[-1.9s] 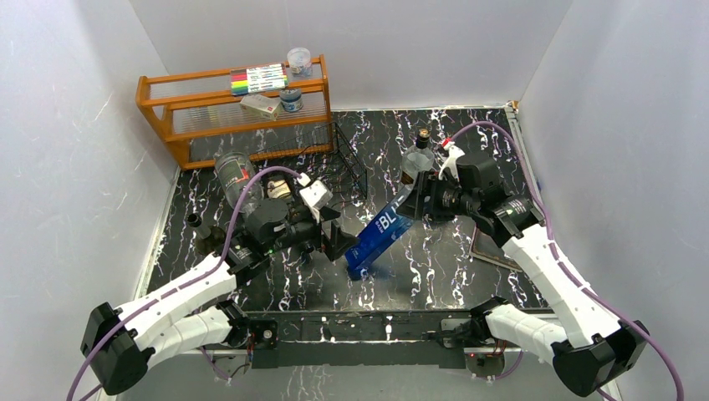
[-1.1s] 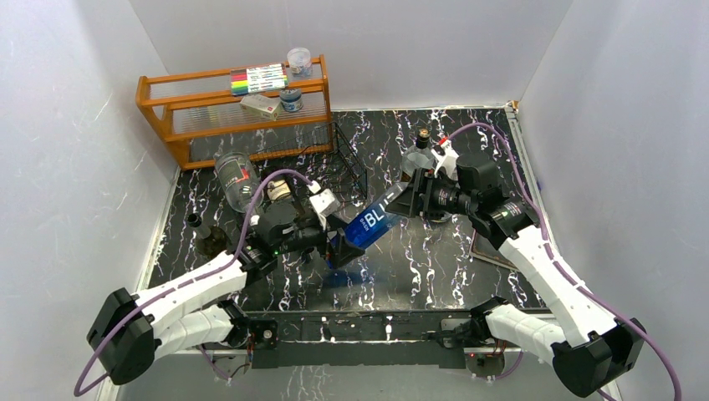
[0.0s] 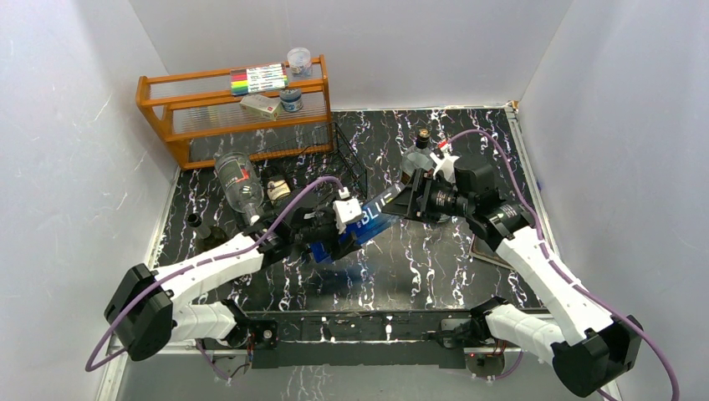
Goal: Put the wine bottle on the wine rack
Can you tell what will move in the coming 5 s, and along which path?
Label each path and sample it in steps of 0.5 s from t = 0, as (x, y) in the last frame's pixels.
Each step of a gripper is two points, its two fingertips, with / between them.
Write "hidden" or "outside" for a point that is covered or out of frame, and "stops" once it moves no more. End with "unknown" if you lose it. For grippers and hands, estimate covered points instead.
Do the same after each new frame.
blue glass bottle: (359, 226) (359, 222) (371, 208) (368, 207) (364, 206) (369, 206) (376, 223) (367, 228) (353, 234) (346, 230) (337, 222)
robot's left gripper: (353, 225)/(360, 245) (348, 217)/(353, 239) (352, 186)/(353, 209) (357, 186)/(354, 207) (359, 187)/(354, 207) (357, 185)/(352, 207) (335, 170)/(342, 206) (312, 168)/(334, 205) (288, 145)/(322, 183) (271, 134)/(310, 173) (273, 137)/(310, 175)
robot's right gripper: (383, 208)/(398, 213) (387, 201)/(408, 200) (392, 190)/(415, 177) (387, 210)/(407, 198) (374, 230)/(395, 218) (373, 228)/(390, 219) (381, 228)/(400, 219) (387, 243)/(406, 235) (370, 251)/(390, 242) (358, 246)/(378, 237) (352, 243)/(371, 235)

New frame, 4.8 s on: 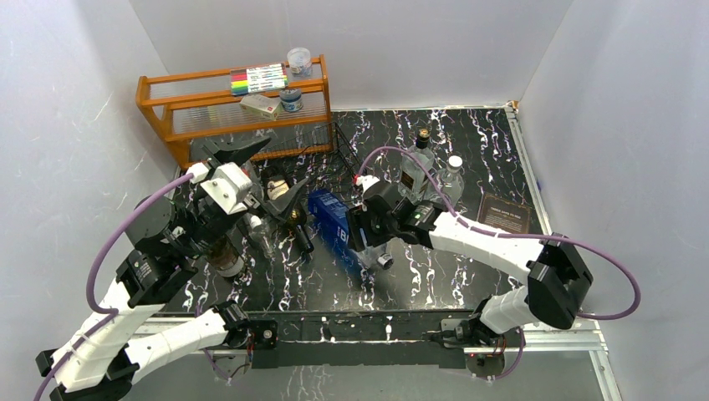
blue glass bottle: (342, 227) (331, 216) (319, 205) (311, 198) stops
robot's left gripper: (273, 137)/(310, 175) (279, 138)/(316, 175) (283, 141)/(318, 178) (288, 144)/(321, 183) (289, 147)/(322, 186) (286, 149)/(320, 187) (305, 179)/(333, 210) (307, 181)/(336, 209) (303, 191)/(334, 209) (302, 205)/(334, 220) (305, 208)/(336, 224)
robot's right gripper: (350, 243)/(369, 235) (337, 235)/(356, 228) (322, 218)/(342, 213) (315, 215)/(334, 208) (306, 202)/(332, 194) (341, 177)/(372, 171) (409, 143)/(445, 146) (411, 145)/(441, 147) (413, 138)/(427, 137) stops

